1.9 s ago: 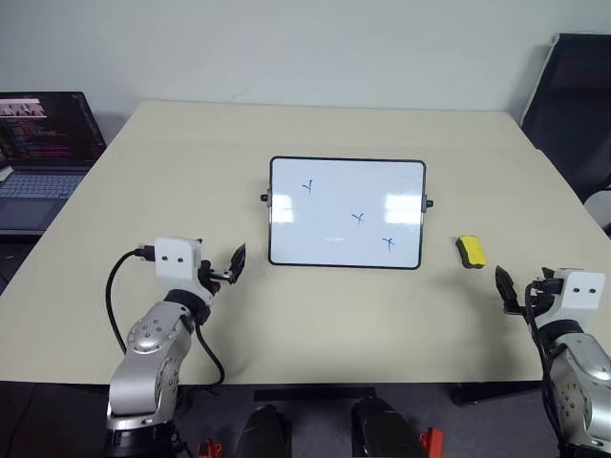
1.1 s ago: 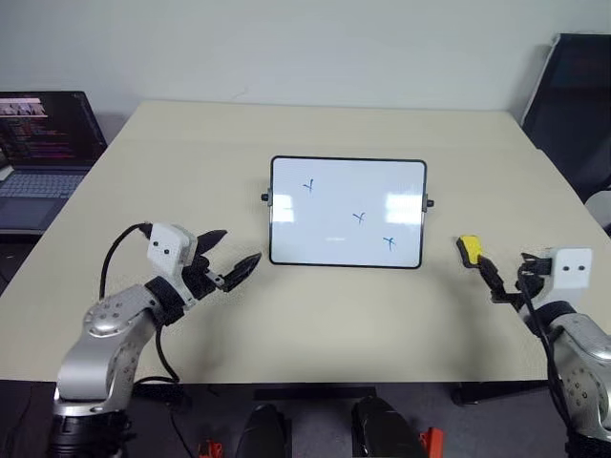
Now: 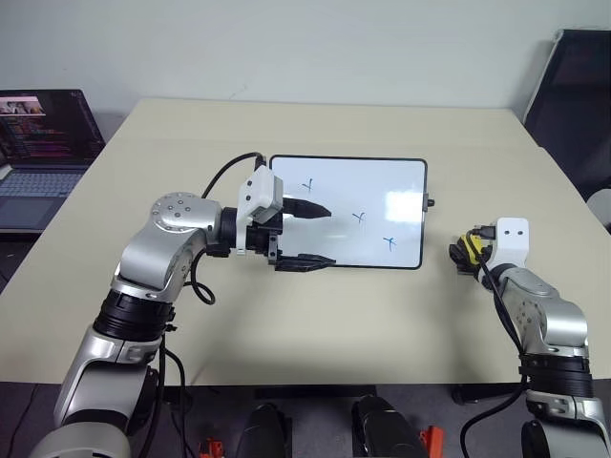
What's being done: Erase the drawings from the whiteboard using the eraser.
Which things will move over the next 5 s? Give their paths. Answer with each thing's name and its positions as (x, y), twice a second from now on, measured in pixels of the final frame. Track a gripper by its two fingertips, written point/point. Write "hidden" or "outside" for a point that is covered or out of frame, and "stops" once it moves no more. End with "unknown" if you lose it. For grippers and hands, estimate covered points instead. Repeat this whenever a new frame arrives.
yellow and black eraser: (471, 252) (471, 250) (446, 248) (411, 243) (403, 236) (400, 247) (404, 246) (403, 247) (390, 229) (377, 211) (373, 217)
left gripper: (331, 214)/(336, 262) (321, 216)/(328, 260) (310, 242)/(320, 286) (303, 241)/(314, 284) (300, 239)/(310, 281) (291, 237)/(304, 276) (276, 233)/(294, 268) (258, 231)/(284, 259) (264, 230)/(290, 259) (270, 229)/(297, 259) (269, 233)/(295, 263)
right gripper: (450, 245)/(489, 239) (455, 239)/(476, 236) (426, 239)/(449, 238) (396, 241)/(413, 233) (391, 238)/(405, 226) (386, 248)/(400, 236) (385, 244)/(404, 234) (384, 244)/(404, 235) (373, 228)/(391, 217) (363, 213)/(379, 199) (361, 221)/(374, 206)

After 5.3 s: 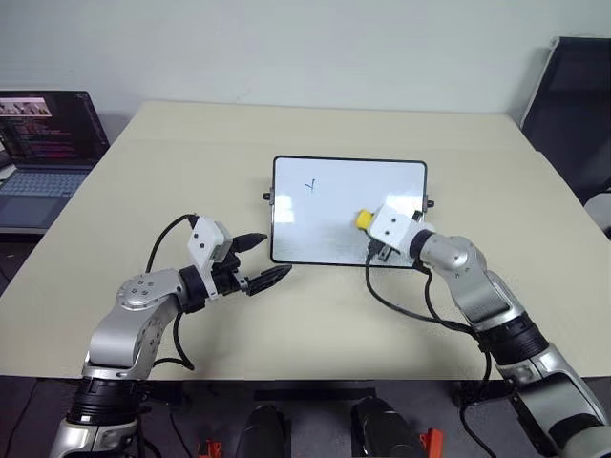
yellow and black eraser: (372, 224) (374, 242) (384, 250) (393, 257) (386, 253) (373, 236) (332, 186) (315, 194) (315, 190) (347, 192) (424, 218)
left gripper: (268, 236)/(292, 266) (263, 232)/(288, 261) (256, 232)/(283, 259) (249, 231)/(278, 257) (241, 214)/(274, 237) (239, 198)/(273, 219) (236, 199)/(268, 222) (242, 200)/(274, 225) (246, 199)/(277, 224) (264, 206)/(291, 234) (321, 227)/(335, 265)
right gripper: (362, 229)/(372, 214) (362, 247)/(373, 232) (366, 251)/(382, 238) (370, 256)/(390, 245) (363, 251)/(384, 242) (350, 233)/(371, 224) (318, 188)/(334, 174) (305, 199)/(316, 183) (306, 195)/(317, 180) (334, 194)/(349, 181) (406, 213)/(428, 207)

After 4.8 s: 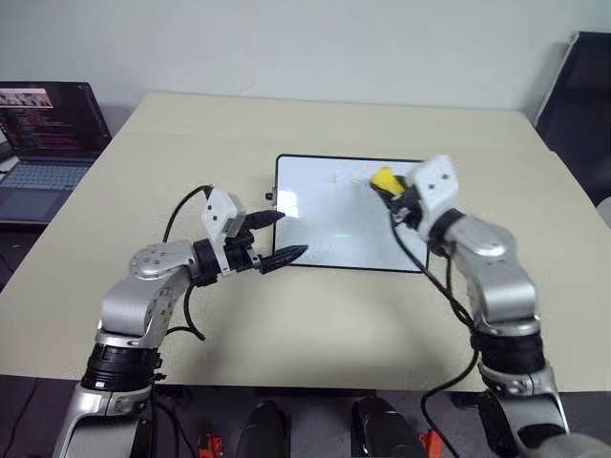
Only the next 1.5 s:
yellow and black eraser: (390, 185) (475, 266) (478, 256) (479, 255)
left gripper: (285, 215)/(308, 246) (373, 246)/(374, 293) (405, 249)/(402, 292) (407, 239)/(410, 283)
right gripper: (370, 183)/(392, 175) (458, 259)/(481, 257) (461, 246)/(484, 243) (455, 248)/(496, 243)

